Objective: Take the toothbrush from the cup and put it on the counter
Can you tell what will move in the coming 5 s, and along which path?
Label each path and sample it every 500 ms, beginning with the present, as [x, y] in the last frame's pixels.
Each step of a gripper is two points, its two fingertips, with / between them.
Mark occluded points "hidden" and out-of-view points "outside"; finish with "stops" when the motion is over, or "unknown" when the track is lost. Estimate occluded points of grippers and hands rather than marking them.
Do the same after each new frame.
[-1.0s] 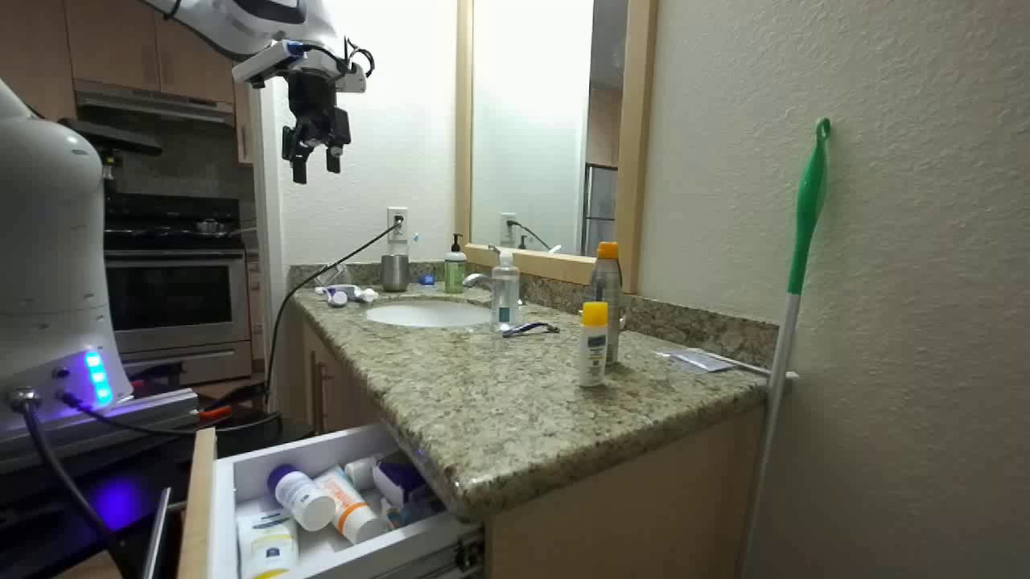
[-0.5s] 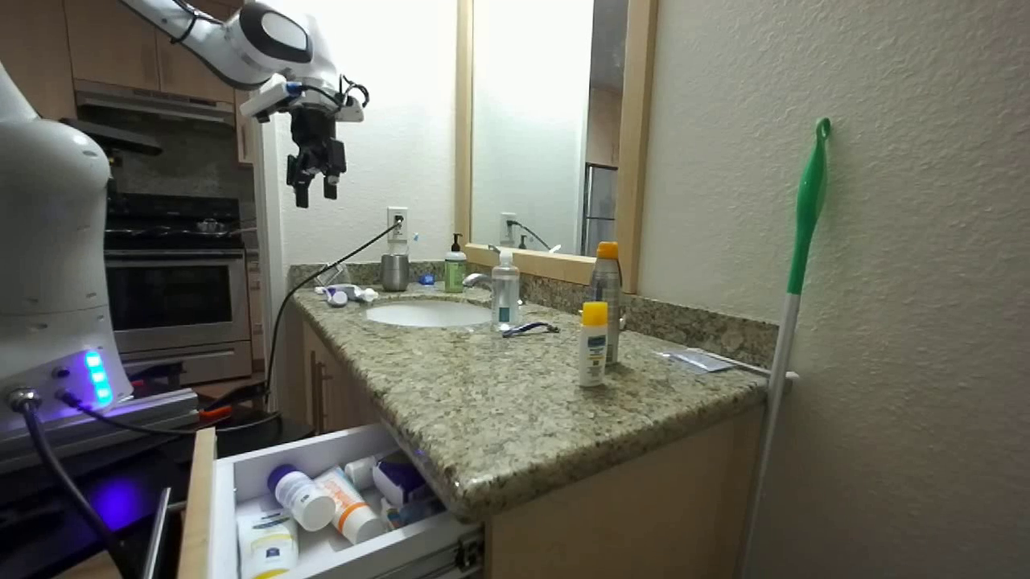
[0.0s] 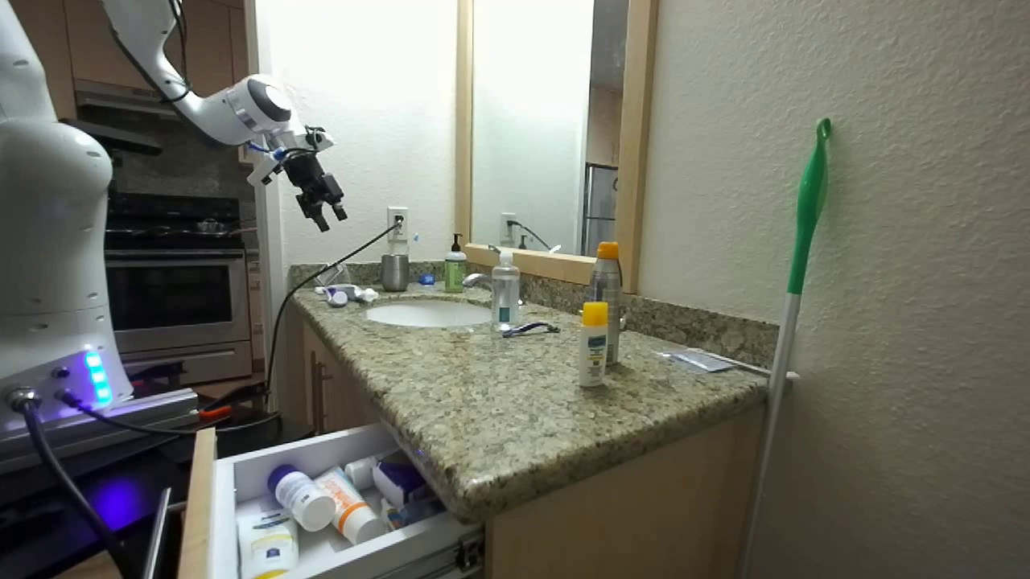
blue and white toothbrush: [402, 261] [402, 261] [402, 261] [402, 261] [402, 261] [402, 261] [402, 261] [402, 261] [404, 240] [406, 208] [409, 177]
black robot gripper: [325, 230]/[343, 219] [339, 231]/[353, 223] [371, 225]/[377, 220] [389, 222]/[389, 218] [395, 229]/[394, 225] [404, 238]/[401, 235] [414, 244]/[410, 240] [418, 244]/[414, 242] [420, 222]/[417, 220] [421, 188]/[419, 186] [423, 154]/[422, 151]

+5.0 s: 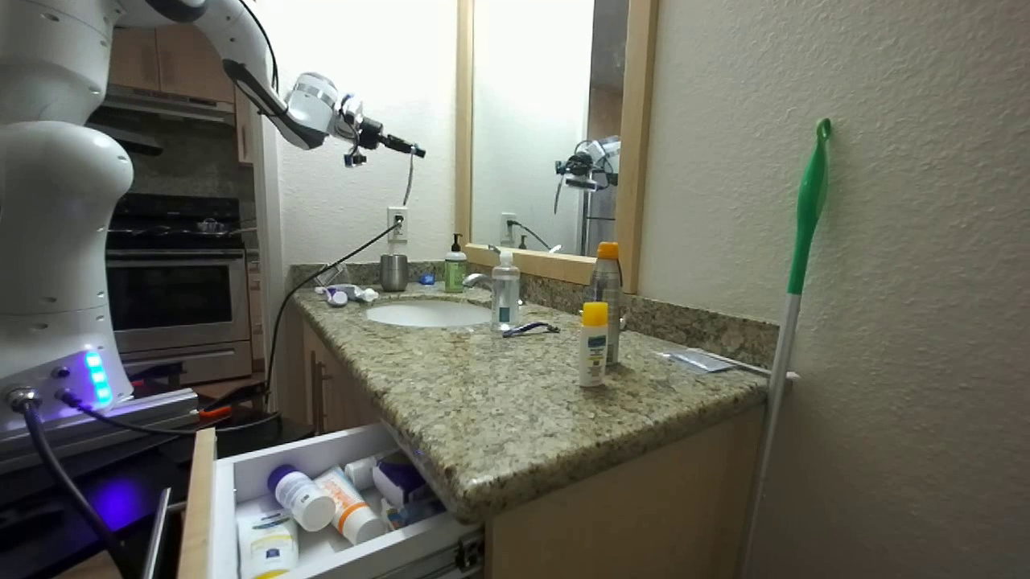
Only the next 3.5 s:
blue and white toothbrush: [409, 177] [389, 177] [369, 177] [353, 178] [394, 188] [433, 241] [448, 312] [445, 335]
black robot gripper: [423, 154]/[422, 151] [403, 157]/[405, 155] [383, 160]/[388, 159] [366, 163]/[374, 163] [397, 174]/[406, 174] [428, 238]/[439, 238] [442, 310]/[453, 313] [457, 277]/[496, 281]

